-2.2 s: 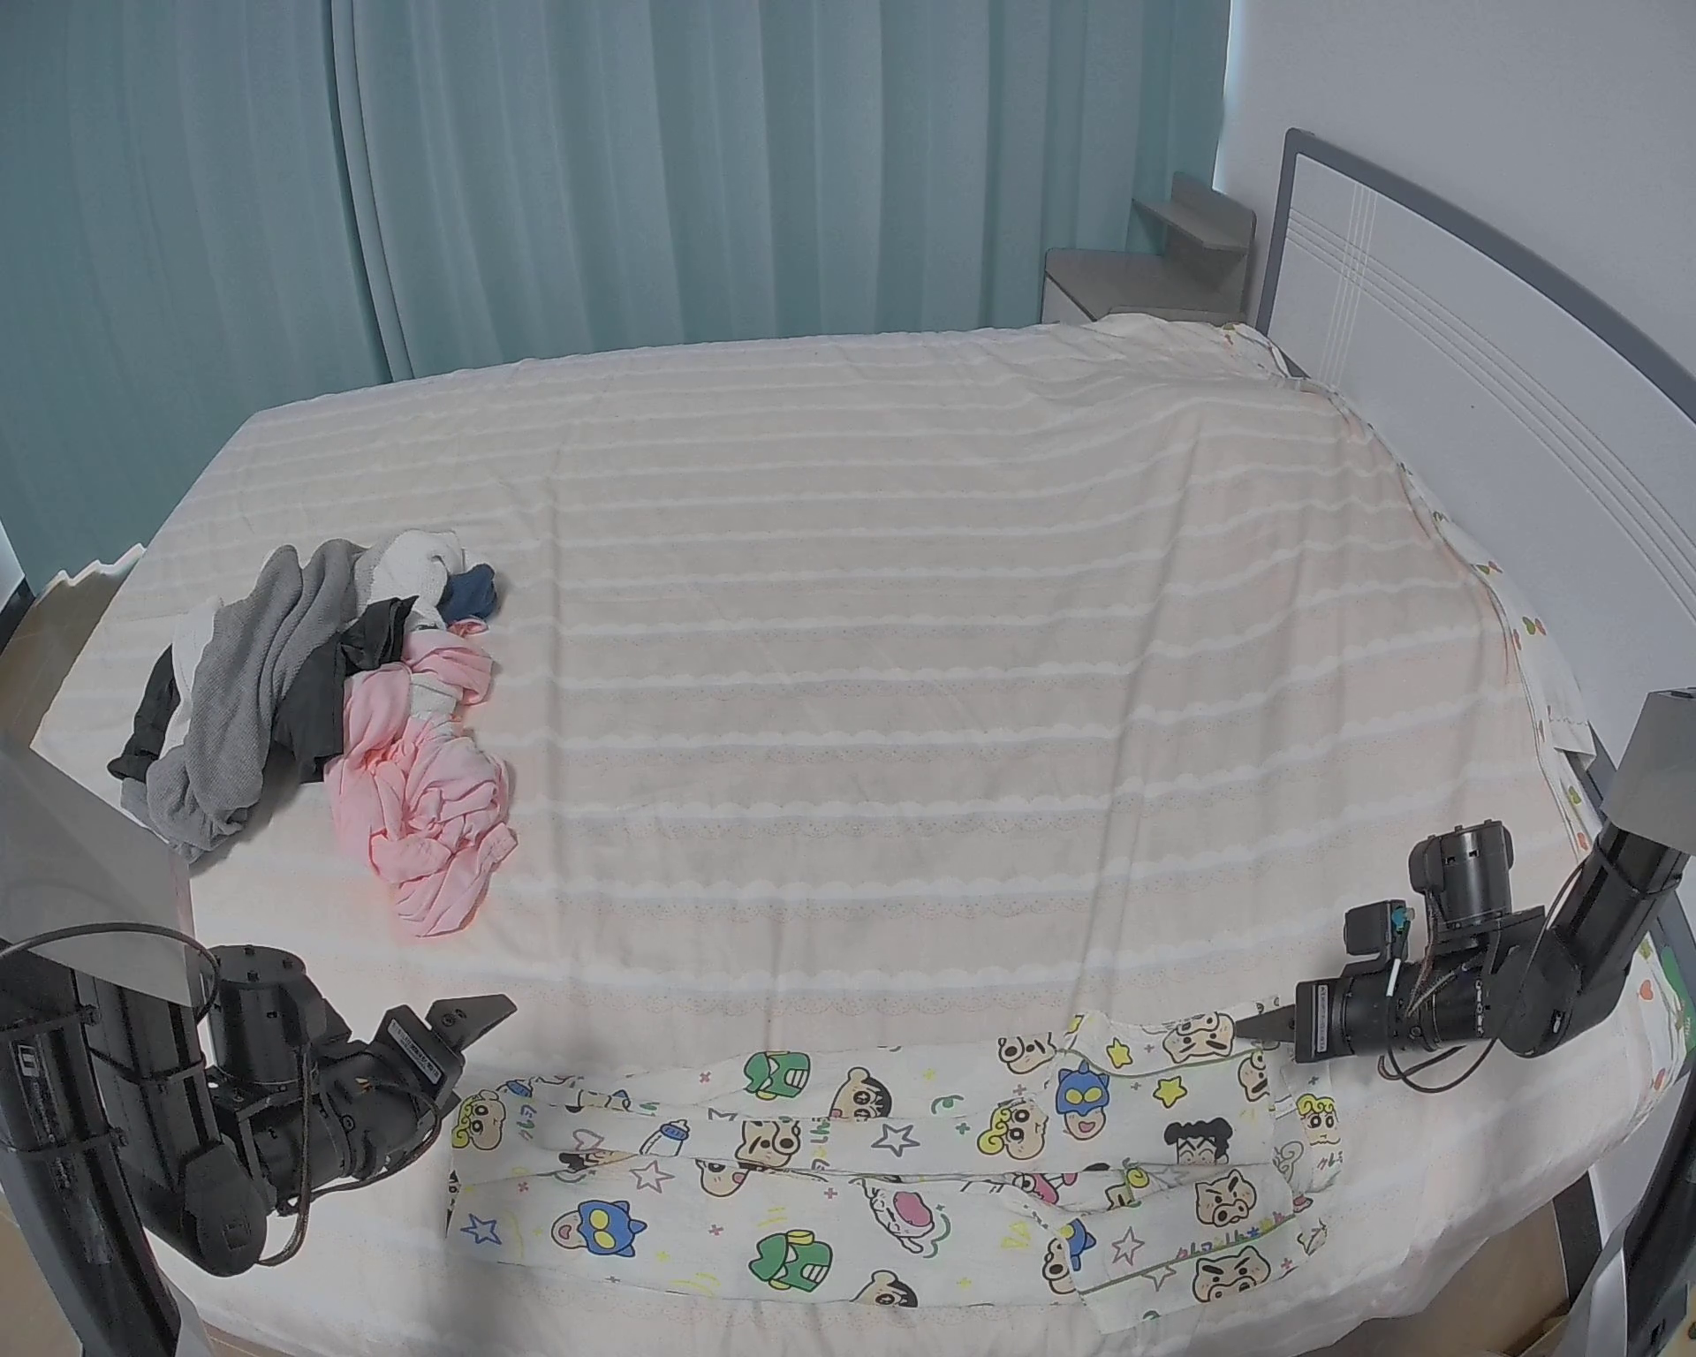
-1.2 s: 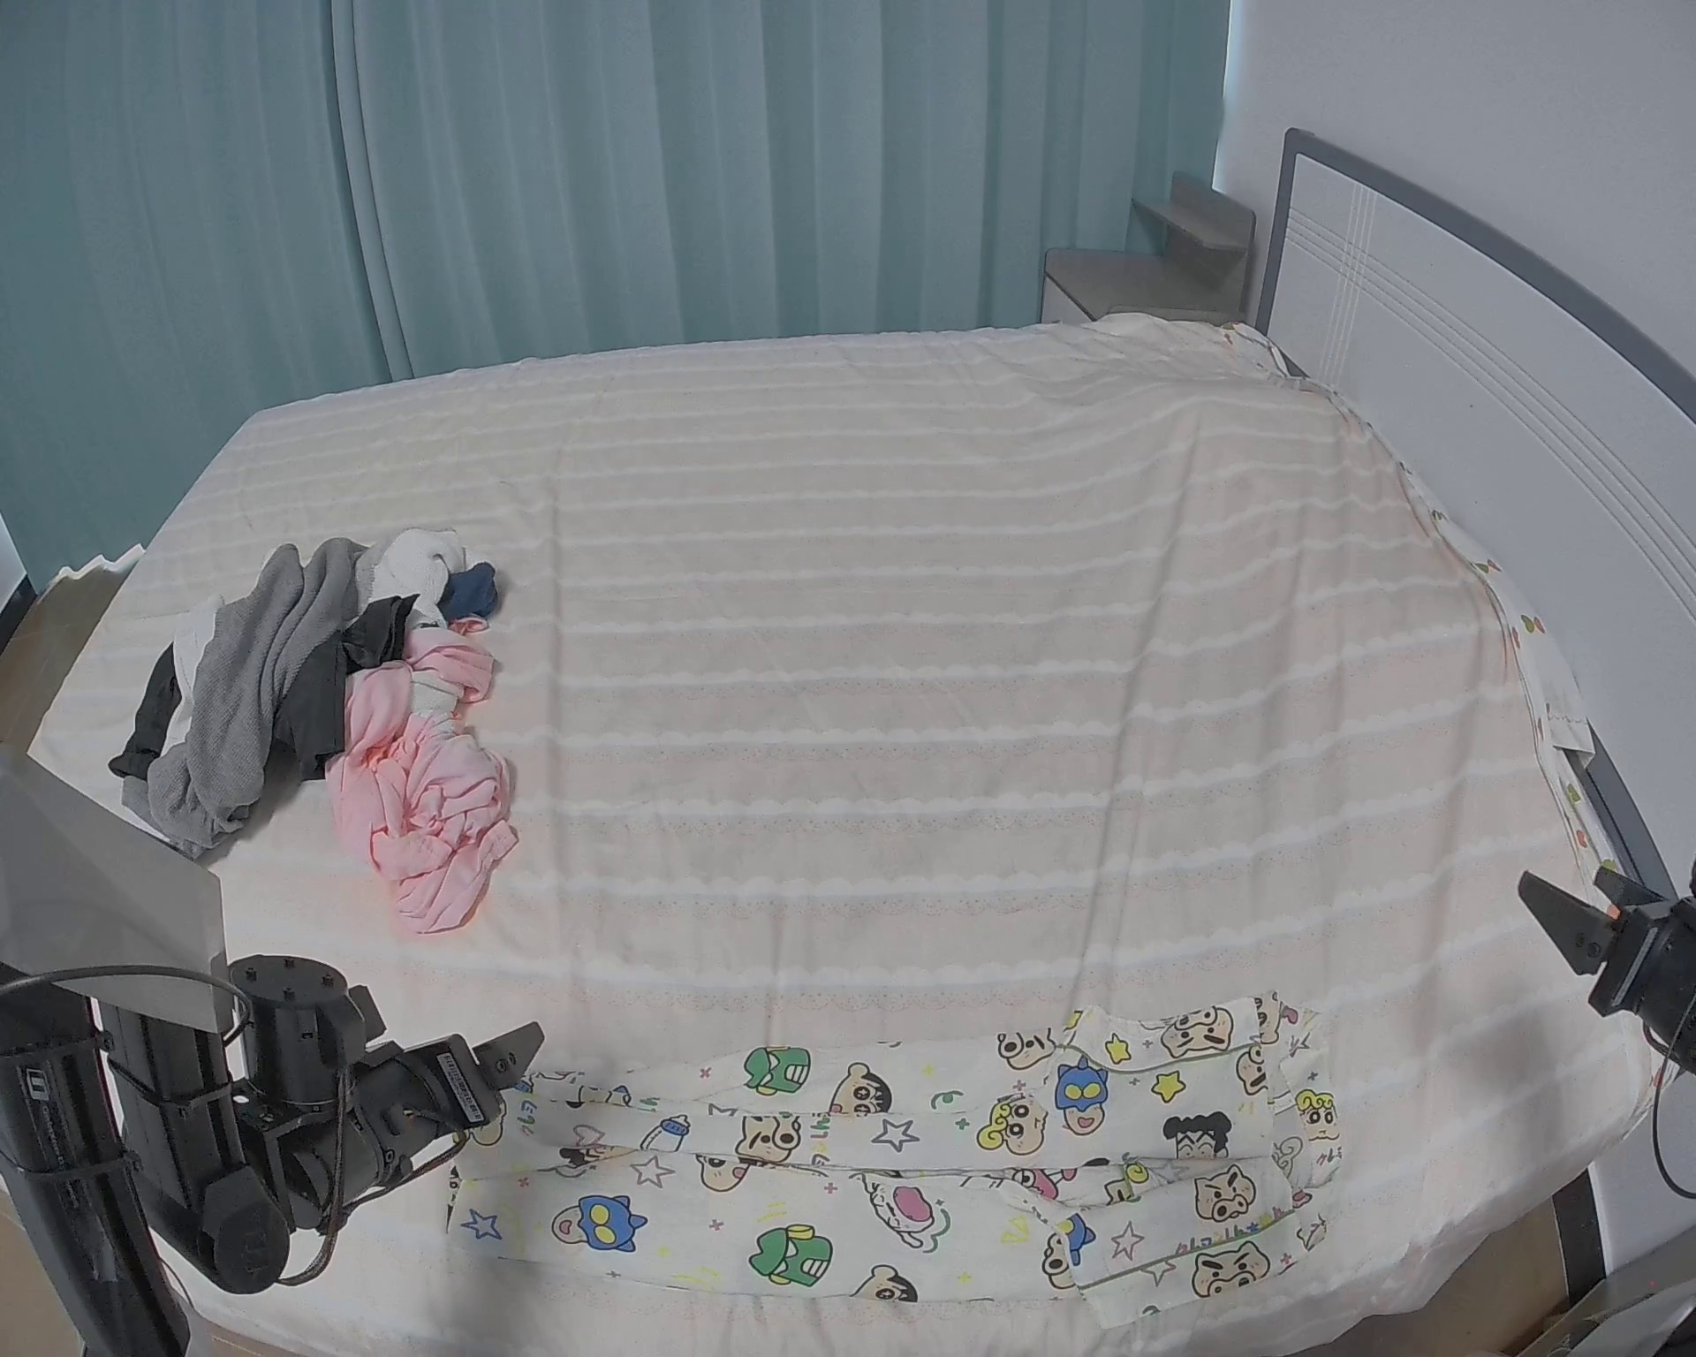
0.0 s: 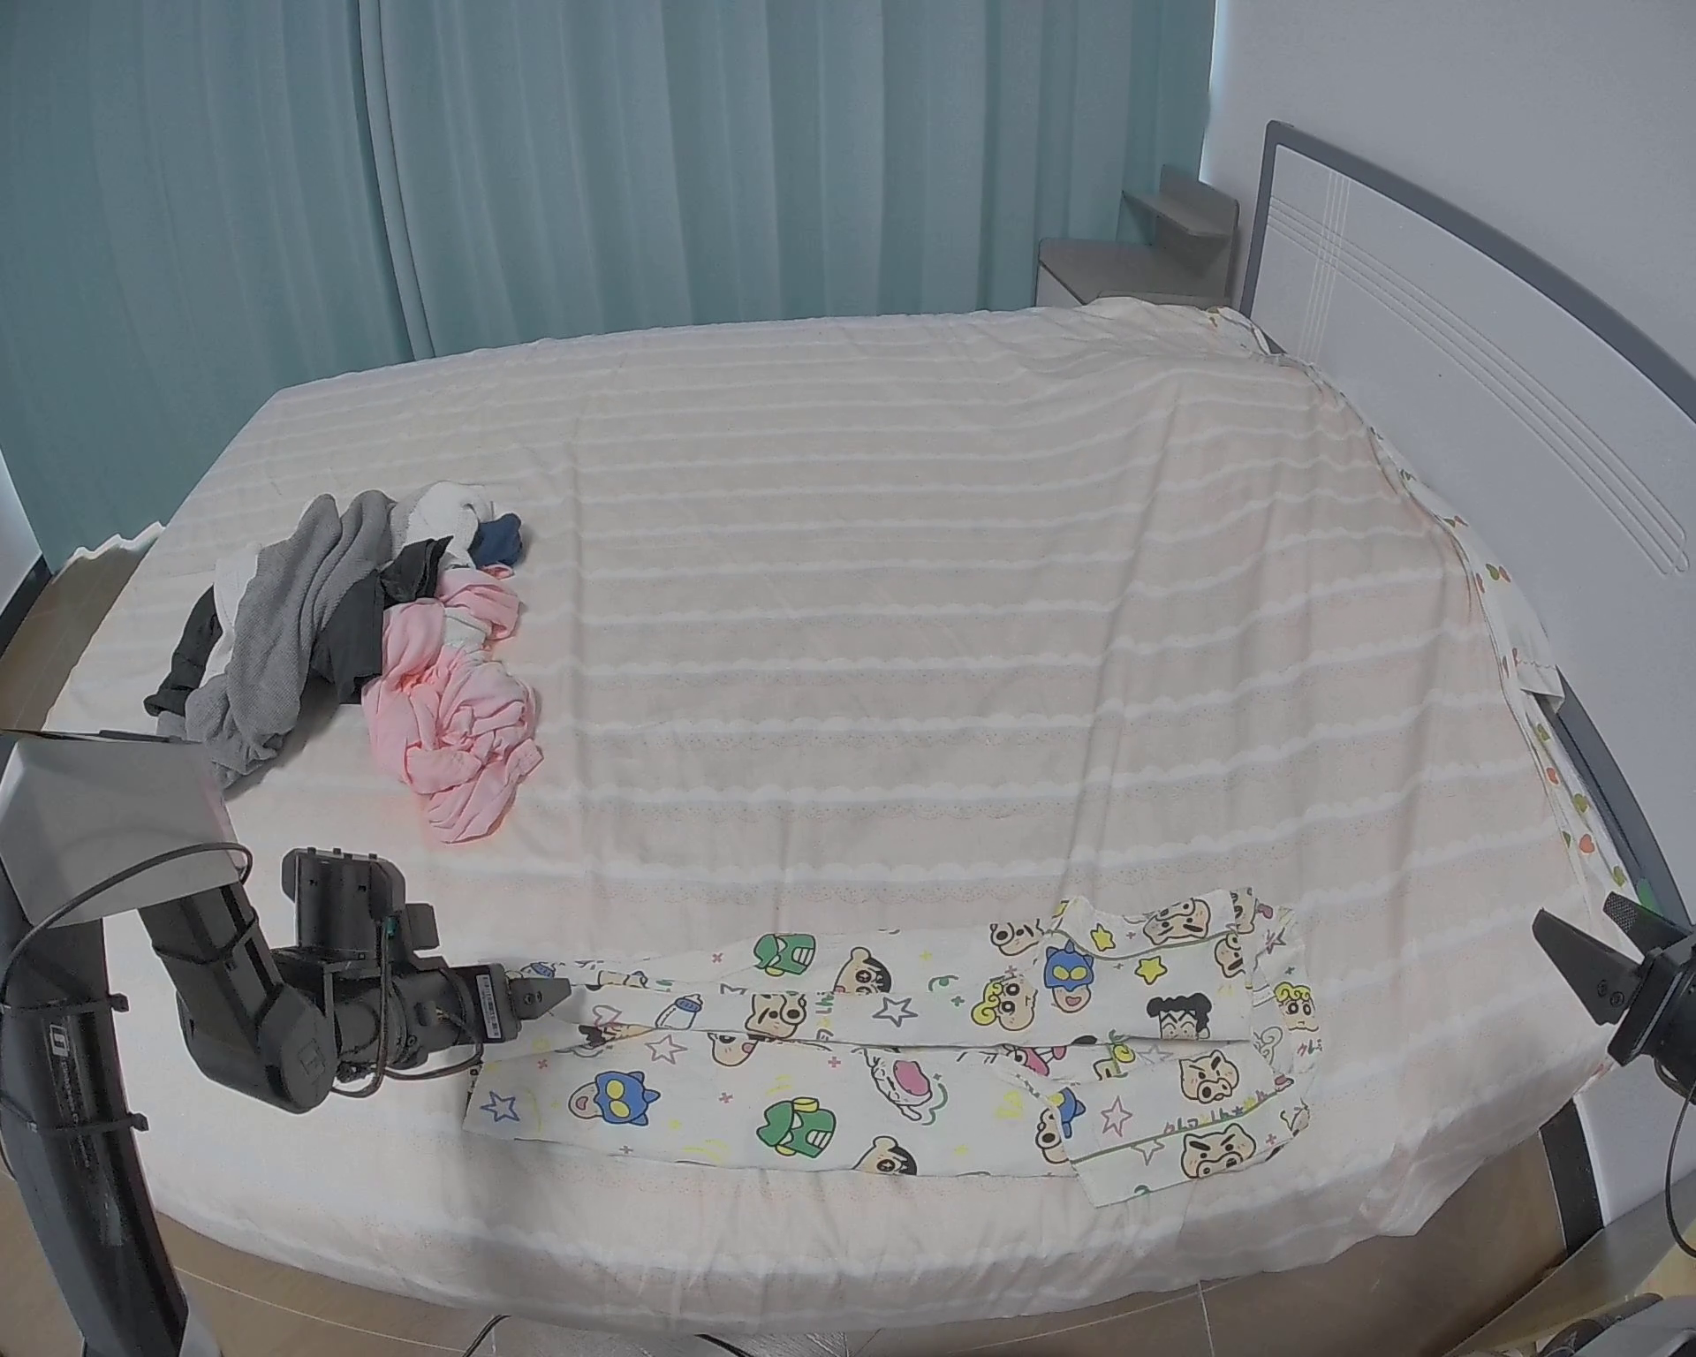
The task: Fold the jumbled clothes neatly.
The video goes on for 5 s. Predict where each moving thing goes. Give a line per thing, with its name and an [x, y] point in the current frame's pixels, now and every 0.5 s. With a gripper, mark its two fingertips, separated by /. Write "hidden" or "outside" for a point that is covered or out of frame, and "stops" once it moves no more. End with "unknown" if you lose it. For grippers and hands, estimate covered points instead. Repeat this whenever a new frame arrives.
white cartoon-print garment: [906, 1047] [906, 1047] [906, 1047] [906, 1050] [901, 1047] [830, 1047] [773, 1046] [768, 1043] [763, 1041] [788, 1037] [856, 1034]
robot's left gripper: [460, 991]/[559, 982] [485, 998]/[581, 992] [509, 1020]/[596, 1017] [546, 1031]/[552, 1031] [527, 1003]/[533, 1002] [444, 985]/[450, 984] [348, 976]/[353, 974] [262, 959]/[267, 957] [378, 916]/[383, 913] [651, 869]/[660, 868] [903, 899]/[914, 897]
robot's right gripper: [1546, 903]/[1613, 888] [1538, 915]/[1605, 898] [1530, 927]/[1597, 907] [1526, 931]/[1594, 910] stops

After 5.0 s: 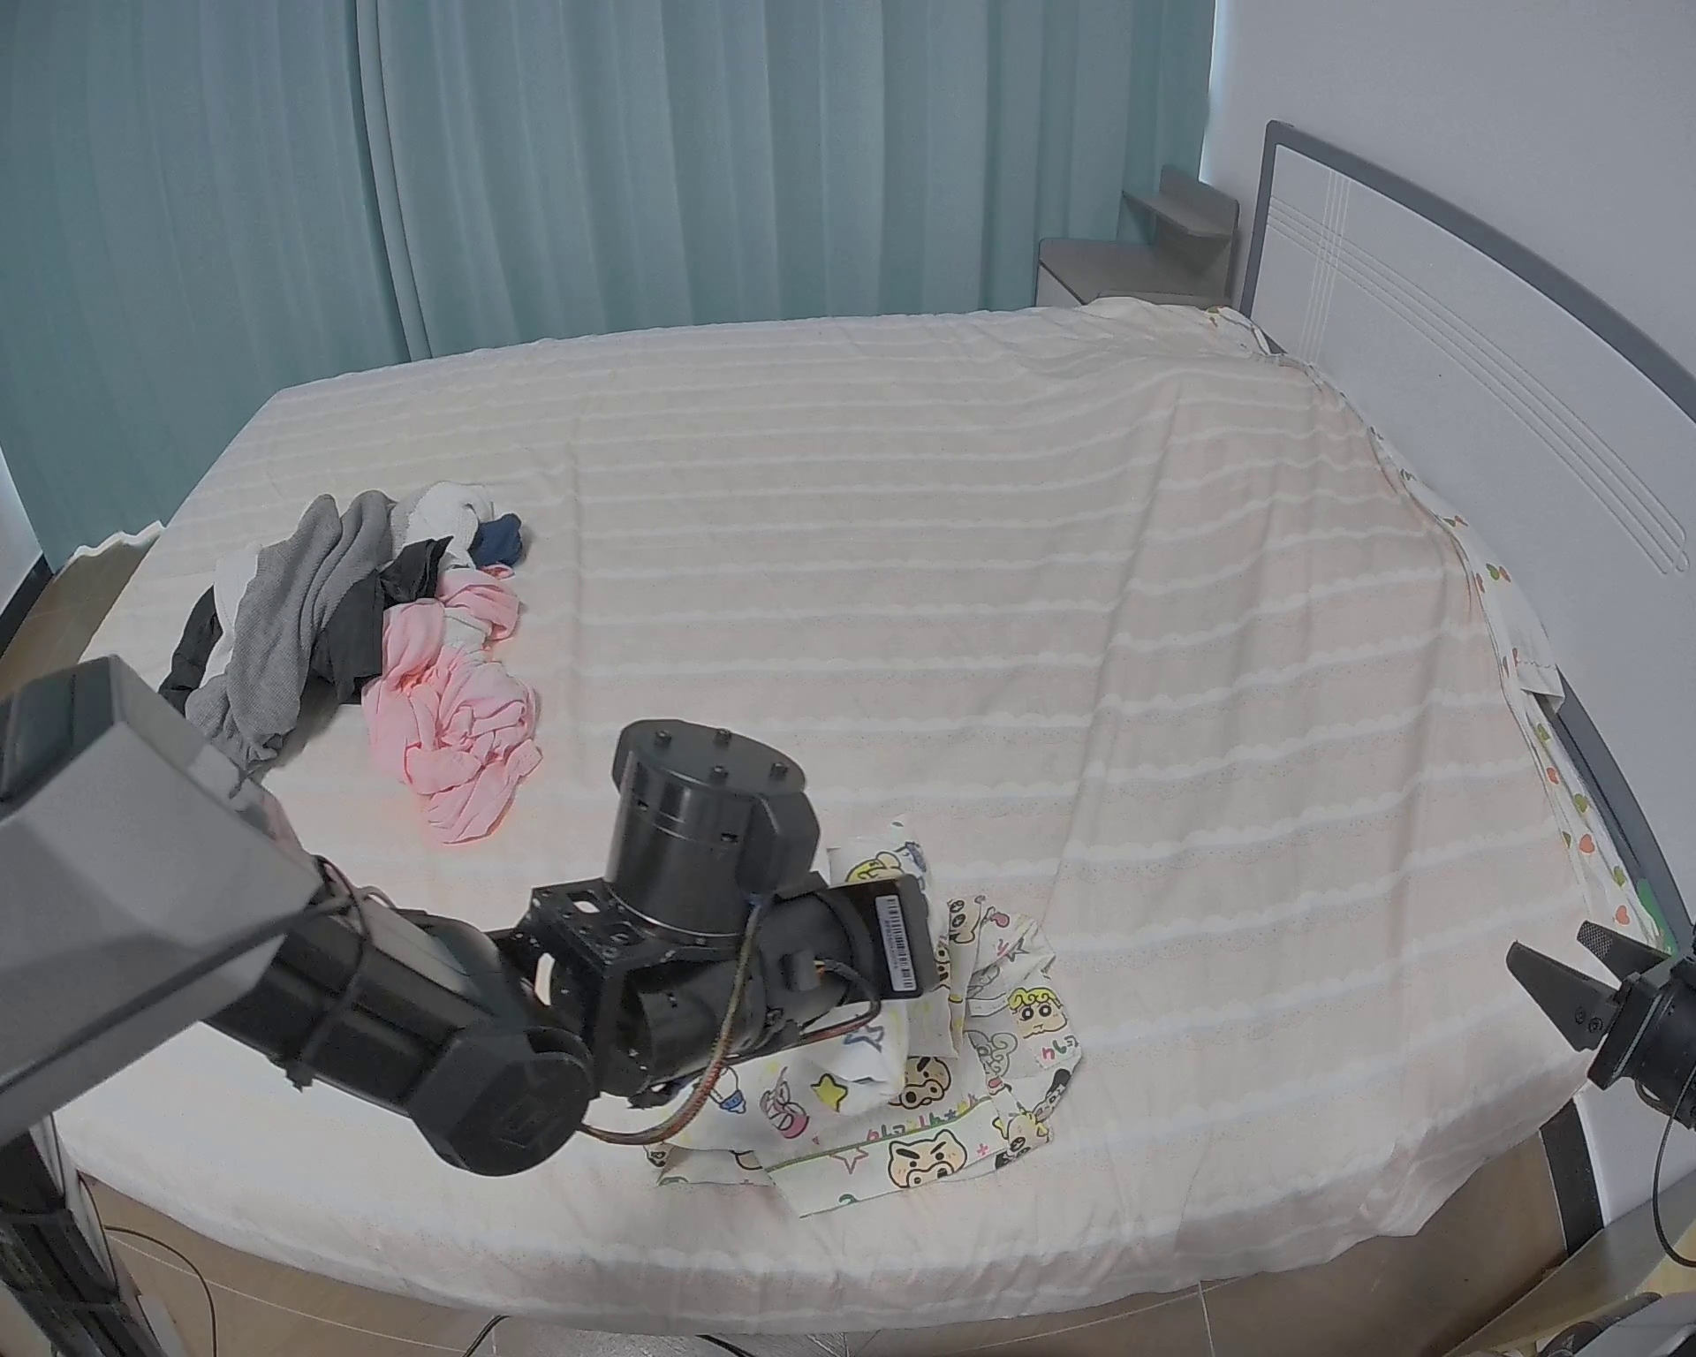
white cartoon-print garment: [856, 1034] [866, 1039] [885, 1050] stops
robot's left gripper: [903, 899]/[914, 897] [976, 910]/[994, 906] [900, 872]/[1046, 835] [725, 874]/[869, 827] [547, 925]/[662, 856] [501, 928]/[606, 856] [494, 931]/[597, 858] [497, 933]/[600, 860] [497, 935]/[602, 863] [500, 942]/[606, 871] [507, 961]/[616, 896]
robot's right gripper: [1519, 936]/[1587, 917] [1518, 938]/[1586, 918] [1517, 940]/[1586, 920] [1477, 955]/[1541, 934] [1282, 902]/[1347, 937] [1110, 887]/[1190, 921] [1038, 934]/[1125, 960] [1087, 940]/[1091, 941] [1085, 875]/[1089, 876] [1071, 871]/[1106, 876] [1150, 812]/[1239, 839]

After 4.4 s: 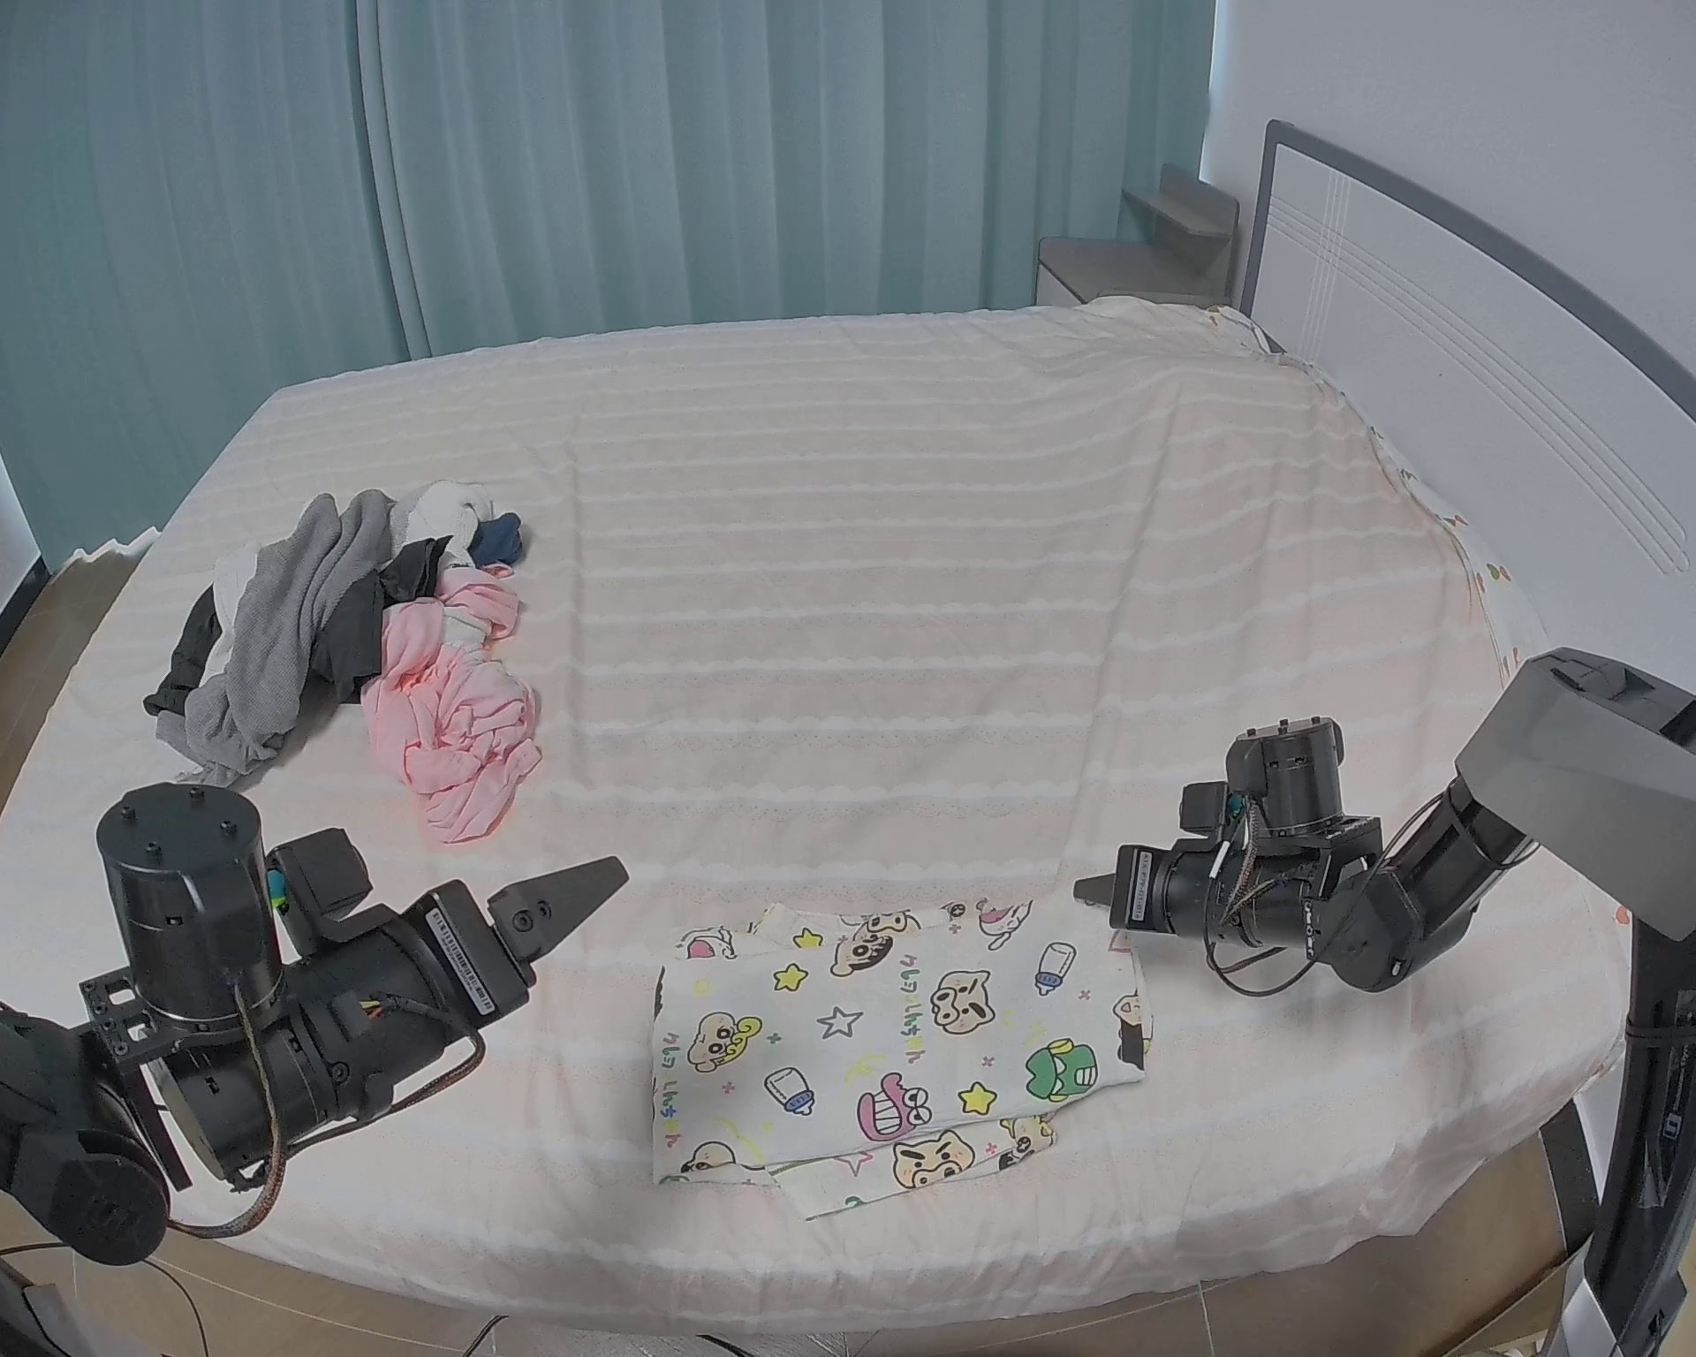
white cartoon-print garment: [890, 1042] [890, 1043] [890, 1044] [890, 1044] [890, 1044] [891, 1044] [869, 1041] [750, 1026] [509, 982] [377, 966] [352, 975]
robot's left gripper: [500, 941]/[606, 870] [505, 952]/[613, 884] [549, 1008]/[662, 958] [565, 1063]/[674, 1064] [638, 1049]/[732, 1032] [690, 1046]/[783, 1025] [733, 1045]/[738, 1044] [574, 989]/[578, 986] [329, 943]/[332, 940] [202, 952]/[203, 949] [183, 997]/[205, 929]
robot's right gripper: [1076, 871]/[1088, 873] [1117, 829]/[1206, 852] [1339, 742]/[1419, 783] [1570, 755]/[1613, 797] [1622, 767]/[1652, 801] [1636, 759]/[1663, 794] [1641, 750]/[1666, 788] [1640, 747]/[1666, 788] [1633, 756]/[1660, 795] stops

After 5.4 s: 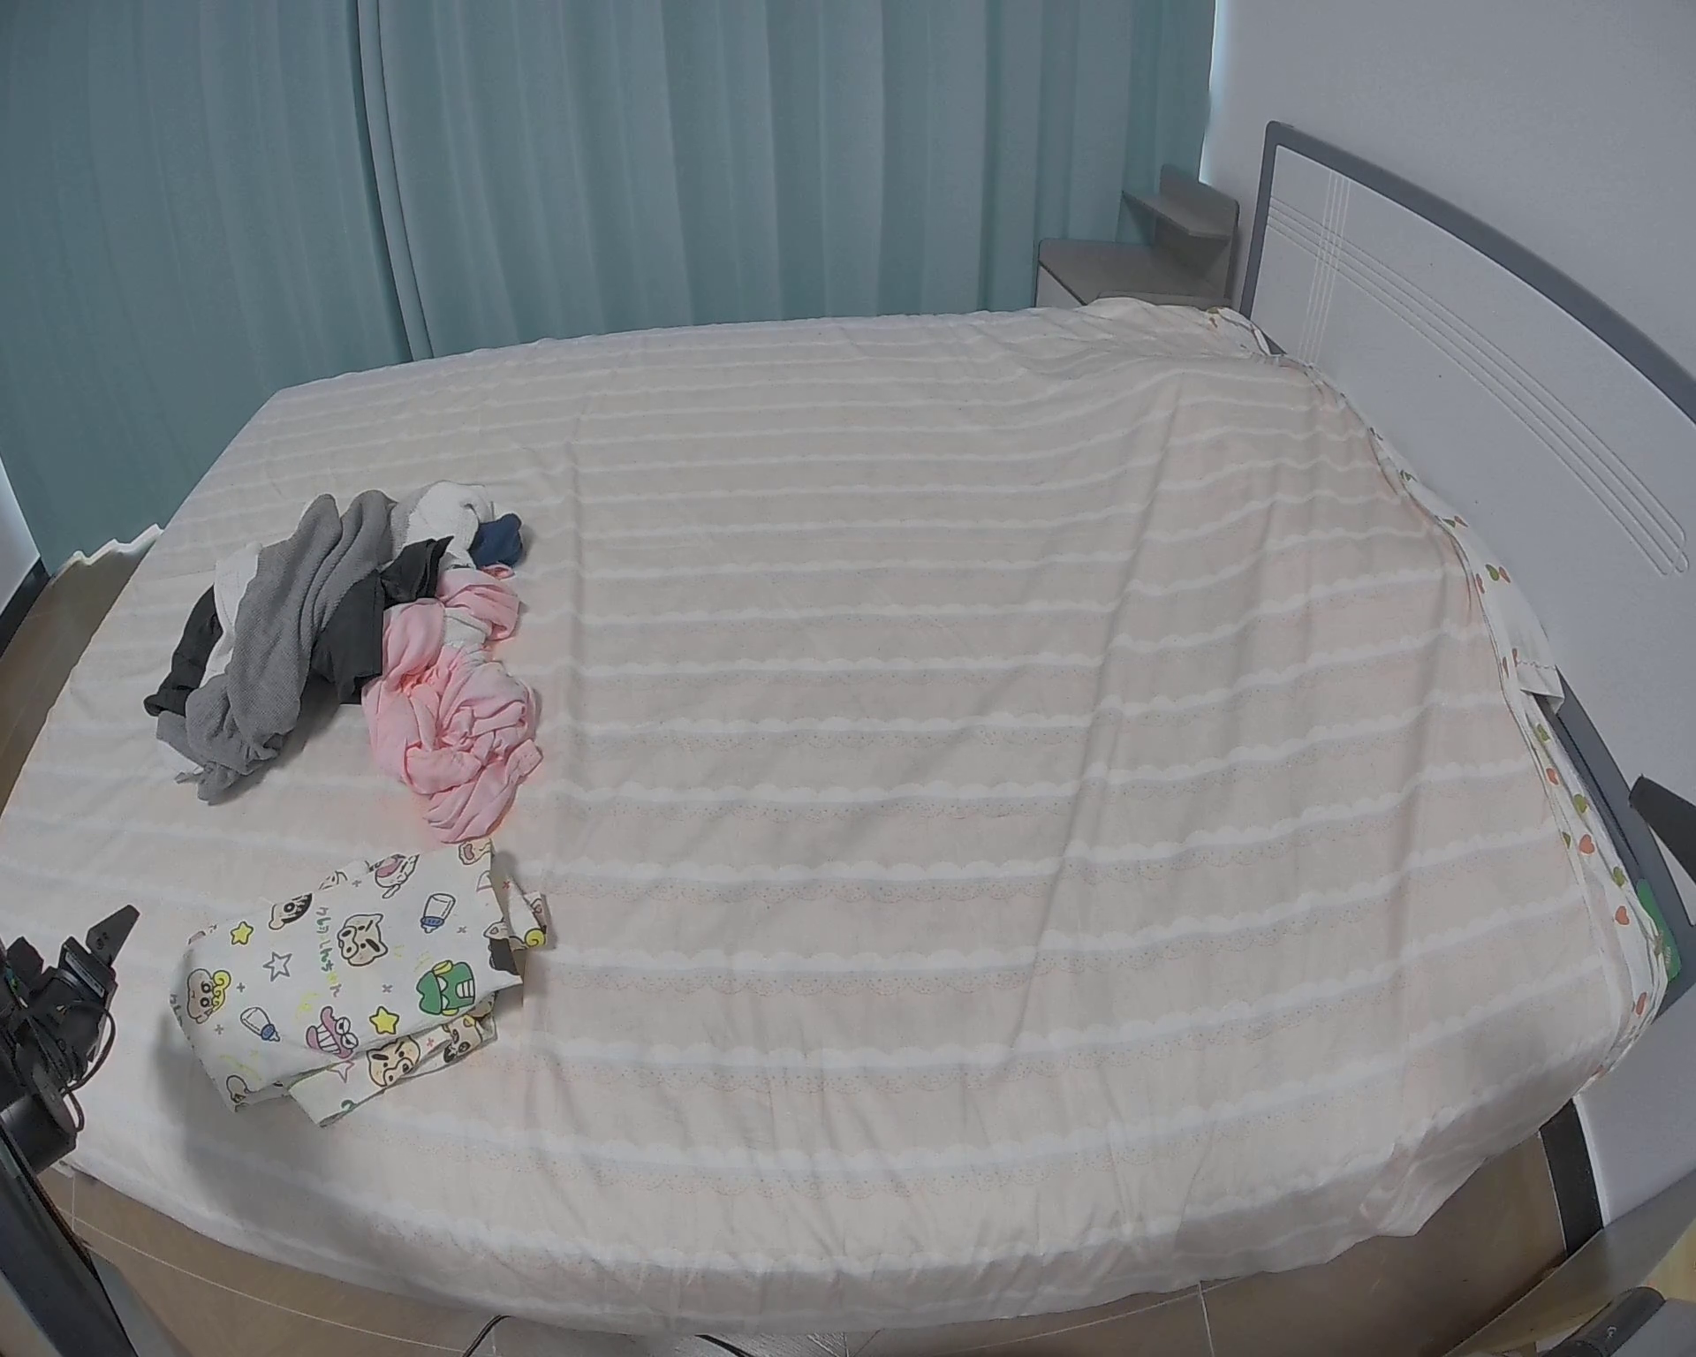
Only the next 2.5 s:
robot's left gripper: [109, 980]/[129, 914] [83, 841]/[89, 772] [327, 836]/[303, 816] [430, 1186]/[431, 1293] [172, 1126]/[267, 1201] outside/[79, 1103]
robot's right gripper: [1648, 767]/[1671, 802] [1676, 861]/[1692, 870] [1628, 1078]/[1667, 1034] [1581, 1173]/[1648, 1109] [1573, 1170]/[1664, 1095] [1570, 1166]/[1667, 1086]

